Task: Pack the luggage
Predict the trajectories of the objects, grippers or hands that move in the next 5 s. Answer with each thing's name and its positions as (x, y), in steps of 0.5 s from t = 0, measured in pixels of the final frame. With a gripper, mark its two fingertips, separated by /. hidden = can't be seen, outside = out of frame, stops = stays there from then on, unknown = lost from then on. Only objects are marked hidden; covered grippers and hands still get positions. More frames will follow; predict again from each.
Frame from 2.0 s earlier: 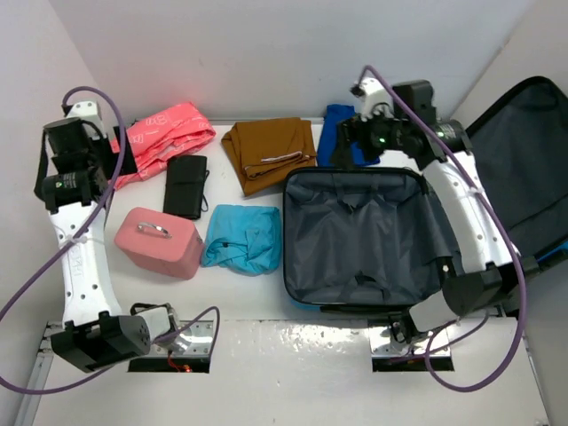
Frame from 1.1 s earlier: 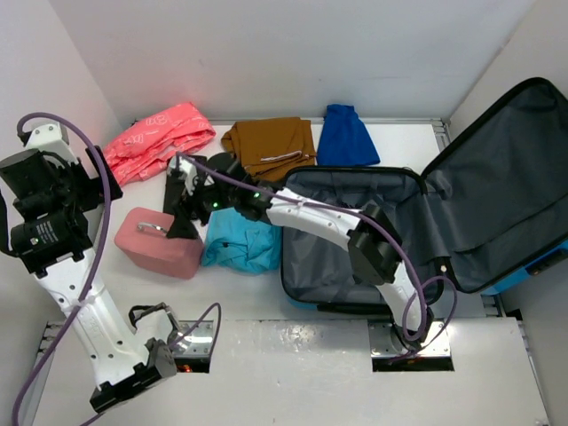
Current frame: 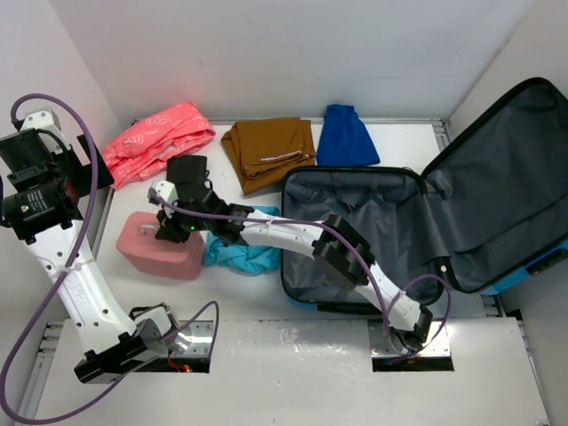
pink cosmetic case: (161, 246) (202, 187) (295, 197) (389, 209) (399, 210) (399, 214) stops
robot's left gripper: (61, 187)/(103, 172) (62, 174)/(102, 160) (63, 151)/(102, 138) (79, 148)/(117, 136) (78, 148)/(116, 136) (82, 151)/(120, 140) (107, 148)/(143, 141) (201, 154)/(226, 169) (237, 156)/(247, 181) (261, 165)/(267, 191) (263, 153)/(273, 177)
robot's right gripper: (157, 233)/(158, 231) (203, 164)/(204, 163) (357, 144)/(360, 144) (399, 187)/(401, 188) (407, 187)/(409, 187) (401, 195)/(407, 194) (386, 206)/(399, 202) (379, 186)/(403, 180) (386, 179)/(412, 178) (392, 177)/(420, 177) (398, 174)/(427, 174)

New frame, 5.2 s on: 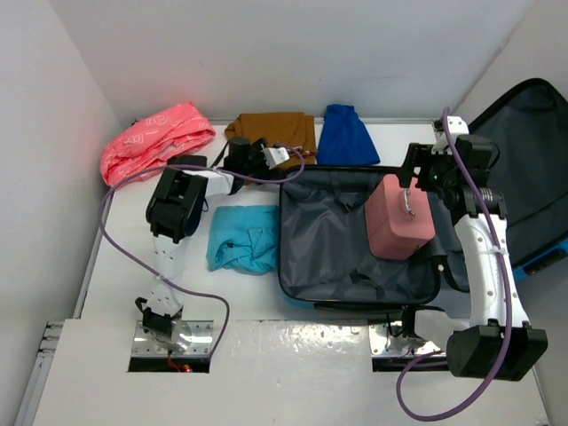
folded brown trousers: (271, 145) (267, 142) (260, 152) (274, 187) (296, 221) (315, 231) (336, 236) (344, 238) stops
robot's left gripper: (265, 150)/(274, 169) (243, 151)/(243, 151) (251, 151)/(252, 151) (280, 190)/(281, 190) (327, 211)/(328, 211) (355, 225)/(356, 225) (355, 222)/(358, 222) (320, 193)/(346, 200) (213, 167)/(239, 182) (228, 235)/(243, 259) (240, 231)/(251, 245)
robot's right gripper: (399, 172)/(426, 172) (398, 177)/(421, 177) (392, 189)/(414, 188) (408, 191)/(428, 195) (413, 196)/(432, 200) (412, 203)/(433, 207) (408, 199)/(427, 201) (383, 203)/(397, 202) (372, 219)/(390, 212) (386, 212)/(412, 209) (406, 202)/(435, 207)

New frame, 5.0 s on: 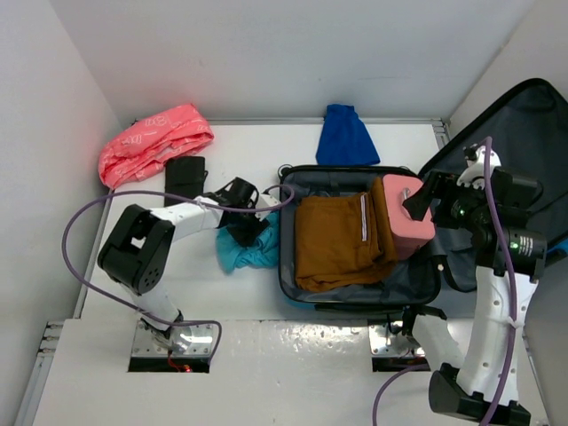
pink cosmetic case: (399, 217) (399, 217) (399, 217) (399, 217) (398, 214) (389, 207) (372, 199) stops
folded brown trousers: (344, 238) (344, 238) (344, 238) (344, 238) (340, 235) (327, 229) (308, 222) stops
turquoise garment: (248, 241) (271, 219) (334, 220) (390, 279) (402, 273) (386, 268) (365, 258) stops
black leather pouch: (185, 188) (185, 188) (185, 188) (185, 188) (185, 188) (185, 188) (185, 188) (185, 188) (185, 188) (183, 188) (199, 178)
blue suitcase with grey lining: (424, 211) (424, 211) (424, 211) (424, 211) (423, 210) (417, 209) (407, 208) stops
robot's left gripper: (243, 233)/(251, 243) (237, 211)/(239, 213) (338, 230)/(338, 235) (402, 260)/(402, 264) (415, 256)/(416, 260) (382, 255)/(383, 261) (387, 218)/(399, 248) (253, 118)/(283, 121) (159, 188)/(187, 184) (168, 191)/(182, 188) (186, 194)/(187, 194)
robot's right gripper: (406, 202)/(435, 206) (411, 187)/(439, 196) (423, 158)/(452, 170) (450, 134)/(485, 147) (459, 147)/(495, 160) (459, 152)/(497, 163) (448, 157)/(483, 167) (430, 161)/(463, 169) (415, 149)/(443, 159) (399, 143)/(427, 146) (396, 148)/(422, 150)

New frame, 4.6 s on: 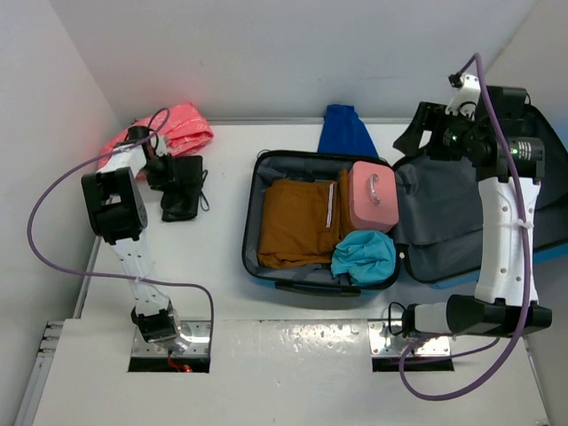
black leather pouch: (183, 188) (203, 176) (257, 181) (294, 197) (301, 236) (301, 261) stops
robot's left gripper: (172, 190)/(179, 189) (189, 193)/(190, 192) (226, 149)/(227, 149) (277, 190)/(277, 191) (302, 239)/(301, 240) (303, 243)/(301, 252) (295, 159)/(307, 183) (277, 96)/(300, 104) (256, 118)/(280, 119) (244, 112)/(268, 111) (241, 112)/(265, 109)
robot's right gripper: (397, 143)/(424, 146) (394, 149)/(420, 150) (373, 154)/(399, 155) (365, 149)/(388, 148) (371, 155)/(394, 151) (367, 164)/(390, 159) (371, 161)/(397, 156) (367, 113)/(395, 114) (352, 139)/(374, 142) (353, 148)/(374, 150) (361, 153)/(364, 153)

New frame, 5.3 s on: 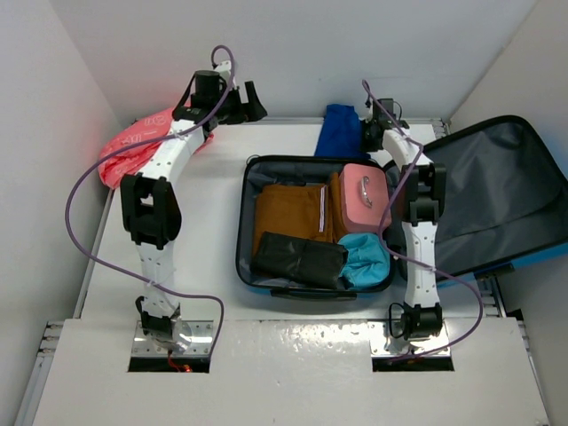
dark blue cloth: (343, 136) (340, 98) (306, 139) (292, 207) stops
coral patterned garment: (155, 144) (155, 144) (155, 144) (155, 144) (155, 144) (155, 143) (154, 142) (154, 140) (189, 142) (239, 155) (271, 188)
robot's left gripper: (241, 115)/(265, 112) (242, 128)/(265, 125) (210, 124)/(235, 119) (174, 121)/(203, 117) (150, 155)/(175, 167) (153, 140)/(172, 160) (154, 134)/(170, 155) (170, 147)/(170, 148) (200, 131)/(201, 131) (207, 133)/(208, 133) (259, 173)/(259, 173)
robot's right gripper: (360, 150)/(361, 150) (339, 74)/(339, 74) (319, 118)/(319, 117) (297, 181)/(298, 180) (298, 183)/(315, 172) (304, 179)/(323, 169) (306, 170)/(325, 160) (313, 167)/(326, 162) (319, 166)/(332, 160) (338, 162)/(353, 156) (351, 177)/(366, 171)

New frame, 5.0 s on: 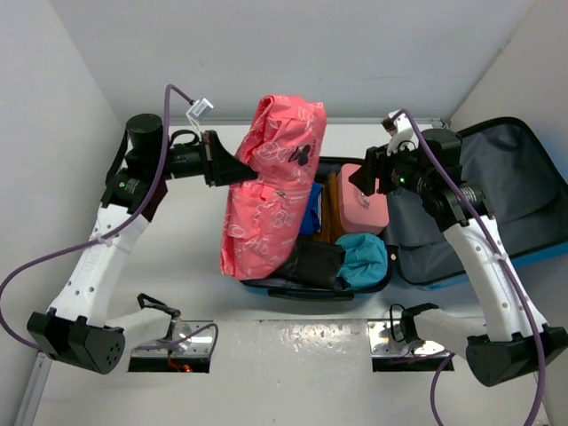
coral patterned garment: (272, 188) (294, 196) (295, 221) (287, 225) (282, 224) stops
robot's left gripper: (256, 173)/(256, 173) (299, 179)/(299, 179) (274, 210)/(274, 210) (270, 208)/(274, 206) (244, 176)/(265, 183) (208, 165)/(236, 175) (196, 168)/(225, 175) (192, 170)/(222, 178) (173, 163)/(204, 162) (153, 181)/(179, 170) (144, 185)/(171, 172)
robot's right gripper: (350, 177)/(366, 170) (354, 181)/(370, 174) (337, 171)/(353, 166) (290, 187)/(305, 179) (287, 179)/(297, 175) (275, 160)/(285, 156) (263, 178)/(271, 175) (264, 184)/(276, 178) (275, 166)/(282, 153) (259, 275)/(258, 269) (258, 282)/(257, 277)

